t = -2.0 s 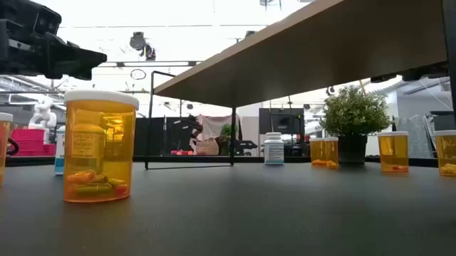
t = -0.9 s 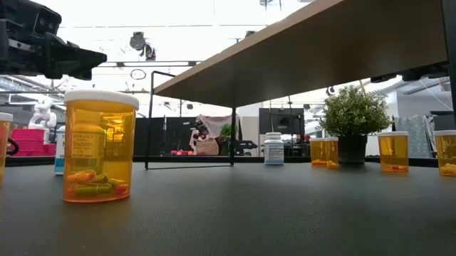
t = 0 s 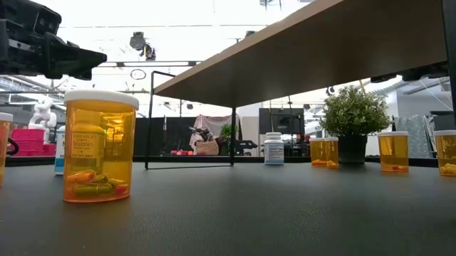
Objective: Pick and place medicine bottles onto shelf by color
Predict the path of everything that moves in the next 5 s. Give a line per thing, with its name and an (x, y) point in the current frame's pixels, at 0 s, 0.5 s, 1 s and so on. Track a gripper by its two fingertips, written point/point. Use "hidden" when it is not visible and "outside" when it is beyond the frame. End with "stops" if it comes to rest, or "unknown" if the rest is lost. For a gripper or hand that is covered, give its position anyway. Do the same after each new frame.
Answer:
left gripper: (106, 57)/(105, 59) (106, 57)/(105, 59) (106, 57)/(105, 59) (106, 57)/(105, 59) (106, 57)/(105, 59) (106, 57)/(105, 59) (106, 57)/(105, 59) (106, 55)/(105, 57) (107, 41)/(105, 43) (120, 0)/(118, 0) outside
right gripper: (371, 79)/(371, 82) (371, 79)/(371, 82) (371, 79)/(371, 82) (370, 78)/(369, 81) (363, 74)/(362, 77) outside outside outside outside outside outside

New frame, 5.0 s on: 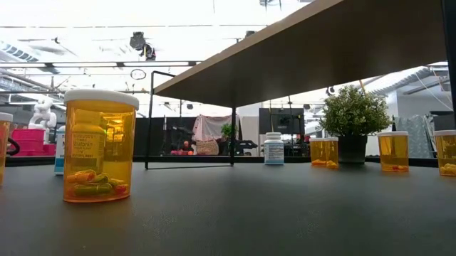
white medicine bottle with blue label: (274, 149) (274, 149) (274, 149) (274, 149) (274, 149) (274, 149) (272, 149) (273, 149) (275, 149) (276, 149) (281, 133)
left gripper: outside outside (179, 9)/(176, 11) (184, 19)/(181, 22) (191, 32)/(189, 34) (197, 35)/(195, 38) stops
right gripper: outside outside outside outside (277, 106)/(280, 109) (275, 119)/(278, 121) (270, 129)/(275, 131) (269, 132)/(275, 134) (269, 134)/(275, 135) (270, 138)/(276, 138) (275, 122)/(279, 122)

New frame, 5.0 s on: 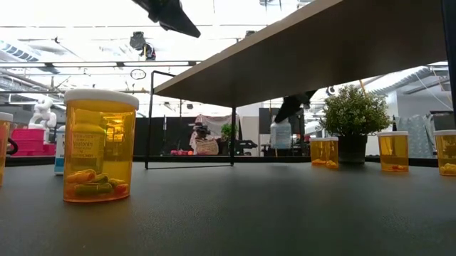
white medicine bottle with blue label: (281, 133) (262, 154) (261, 154) (261, 154) (261, 154) (261, 154) (261, 154) (267, 145) hidden (274, 38) (262, 10)
left gripper: (200, 33)/(197, 37) (205, 19)/(202, 23) (204, 23)/(202, 26) (204, 28)/(202, 30) (204, 32)/(201, 34) (204, 35)/(201, 38) (204, 34)/(202, 37) (204, 33)/(202, 37) (206, 25)/(204, 28) outside outside
right gripper: (275, 122)/(279, 122) outside (286, 100)/(289, 102) (279, 113)/(279, 114) (272, 125)/(268, 125) (267, 139)/(261, 137) (268, 157)/(264, 154) (273, 150)/(269, 147) outside (279, 37)/(281, 42) (271, 4)/(273, 14)

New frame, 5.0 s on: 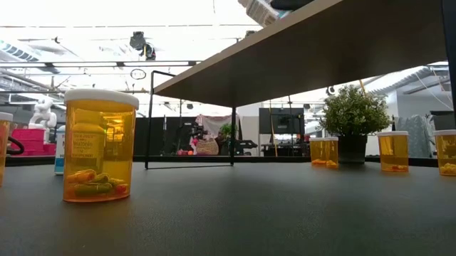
white medicine bottle with blue label: (262, 10) (261, 11) (263, 9) (271, 3) (270, 2) (265, 2) (259, 0) hidden (238, 17) (237, 52) (237, 52)
left gripper: outside outside outside (263, 2)/(252, 0) (262, 0)/(252, 0) (259, 0)/(249, 0) outside outside (242, 9)/(229, 18) (248, 41)/(228, 52) (250, 41)/(228, 52)
right gripper: (271, 4)/(273, 14) (274, 8)/(275, 16) (276, 6)/(277, 15) (282, 0)/(284, 11) (290, 0)/(287, 12) (295, 2)/(288, 12) outside outside outside outside outside

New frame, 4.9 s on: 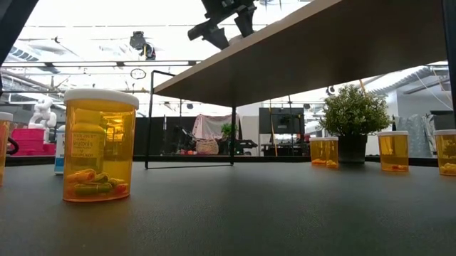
left gripper: (250, 41)/(229, 52) (247, 42)/(226, 53) (246, 45)/(225, 55) (247, 50)/(226, 60) (247, 56)/(228, 65) (247, 57)/(228, 65) (250, 56)/(226, 66) (240, 57)/(229, 62) (220, 52)/(211, 51) (216, 35)/(207, 34) (220, 29)/(211, 27)
right gripper: outside outside (271, 47)/(268, 50) (267, 51)/(264, 54) (263, 55)/(260, 58) (262, 55)/(259, 58) (262, 55)/(259, 58) (262, 55)/(259, 58) (258, 50)/(255, 54) (252, 45)/(250, 48) (250, 42)/(249, 45)

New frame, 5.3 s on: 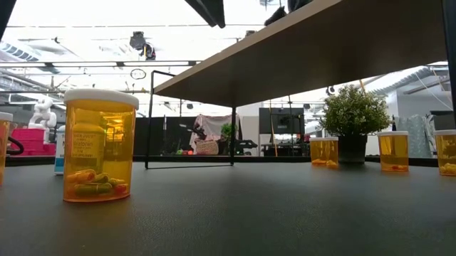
white medicine bottle with blue label: hidden (239, 48) (240, 44) (241, 39) (241, 36) (242, 35) (241, 29) (230, 8) (229, 0) (238, 1) (247, 1)
left gripper: (222, 27)/(213, 26) outside outside (252, 16)/(241, 28) (254, 25)/(241, 31) (255, 33)/(241, 34) (253, 27)/(238, 28) (238, 6)/(225, 7) outside outside (255, 0)/(244, 0)
right gripper: (249, 41)/(248, 44) (257, 41)/(256, 45) (257, 34)/(258, 37) (256, 26)/(259, 29) (255, 22)/(260, 25) (254, 20)/(258, 23) (253, 14)/(257, 17) (256, 2)/(257, 10) (253, 0)/(253, 9) (253, 0)/(246, 12) (255, 0)/(240, 15)

